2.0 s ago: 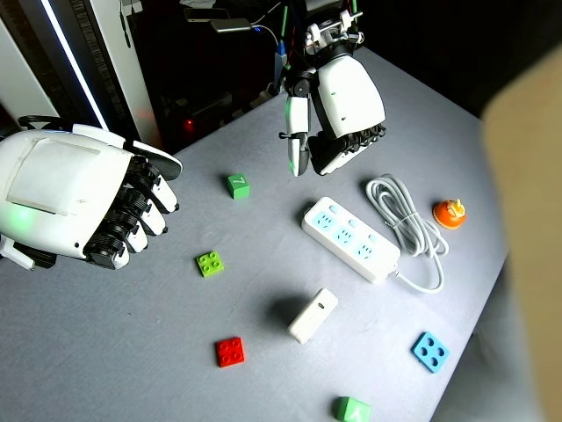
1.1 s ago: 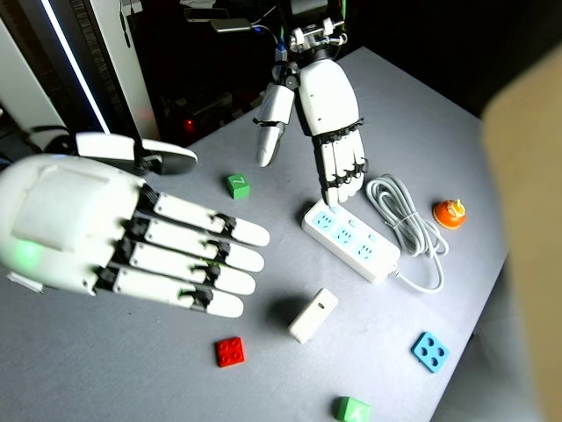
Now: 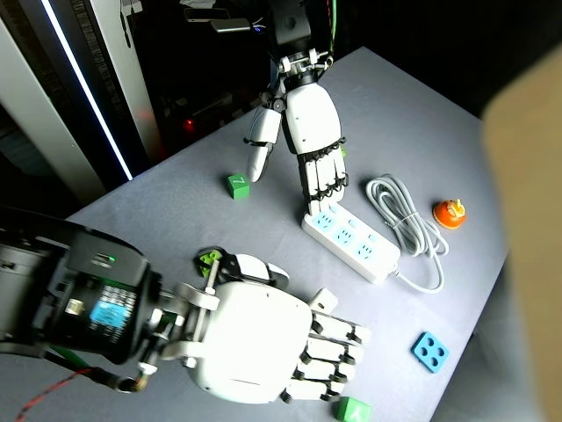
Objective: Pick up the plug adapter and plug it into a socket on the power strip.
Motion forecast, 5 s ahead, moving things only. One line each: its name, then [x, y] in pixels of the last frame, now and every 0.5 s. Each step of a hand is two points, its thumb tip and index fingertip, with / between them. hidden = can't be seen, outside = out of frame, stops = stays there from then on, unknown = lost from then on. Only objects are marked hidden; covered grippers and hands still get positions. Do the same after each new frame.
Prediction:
white plug adapter: [313, 316] hidden [313, 316] [313, 316] [312, 315] [311, 314] [309, 311] [311, 295] [313, 277] hidden hidden
left robot hand: [288, 280]/[370, 337] [306, 268]/[373, 319] [298, 280]/[362, 327] [305, 284]/[368, 332] [304, 290]/[360, 333] [300, 295]/[344, 326] [297, 299]/[331, 320] [298, 286]/[330, 304] [304, 259]/[341, 278] [318, 246]/[357, 267] [333, 246]/[369, 266]

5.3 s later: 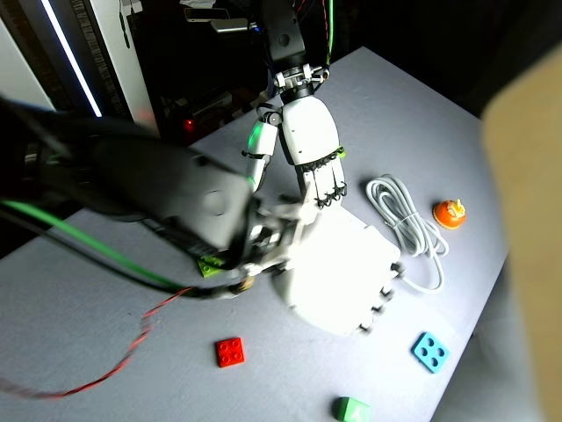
left robot hand: [342, 245]/[377, 266] [378, 236]/[412, 252] [385, 234]/[418, 248] [375, 237]/[408, 251] [374, 236]/[406, 249] [372, 232]/[404, 245] [370, 232]/[402, 246] [366, 237]/[399, 251] [364, 235]/[397, 250] [366, 231]/[398, 246] [368, 229]/[401, 243]

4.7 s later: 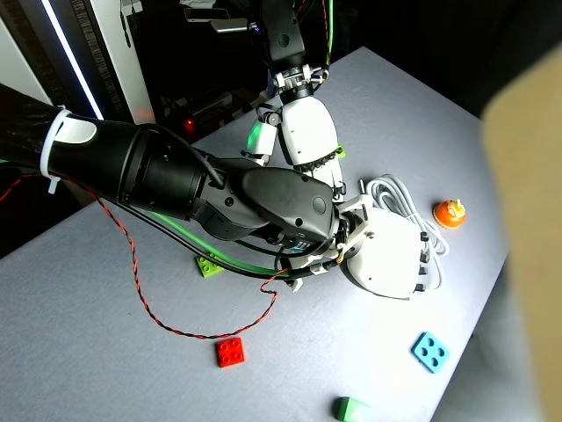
left robot hand: [367, 230]/[400, 245] [369, 228]/[402, 242] [371, 225]/[404, 239] [366, 227]/[398, 242] [362, 230]/[394, 245] [361, 230]/[393, 246] [360, 231]/[393, 246] [359, 231]/[392, 246] [355, 230]/[400, 246] [355, 223]/[429, 248] [357, 211]/[444, 249]
right robot hand: [251, 192]/[316, 223] [251, 192]/[316, 223] [251, 192]/[316, 223] [251, 192]/[316, 223] [251, 192]/[316, 223] [251, 192]/[316, 223] [253, 192]/[318, 223] [257, 193]/[321, 223] [265, 193]/[330, 222] [271, 193]/[337, 221] [282, 187]/[349, 216]

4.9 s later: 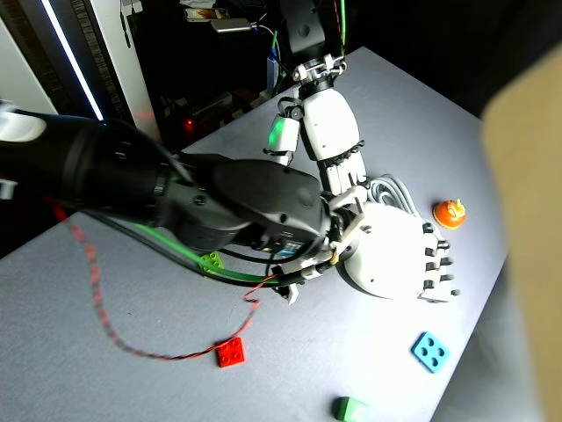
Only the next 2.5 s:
left robot hand: [362, 215]/[446, 248] [339, 193]/[434, 251] [285, 172]/[364, 245] [263, 175]/[316, 247] [255, 177]/[278, 240] [263, 178]/[265, 228]
right robot hand: [278, 189]/[344, 217] [298, 179]/[366, 209] [322, 168]/[389, 200] [333, 153]/[390, 191] [343, 141]/[385, 169] [349, 137]/[378, 143]

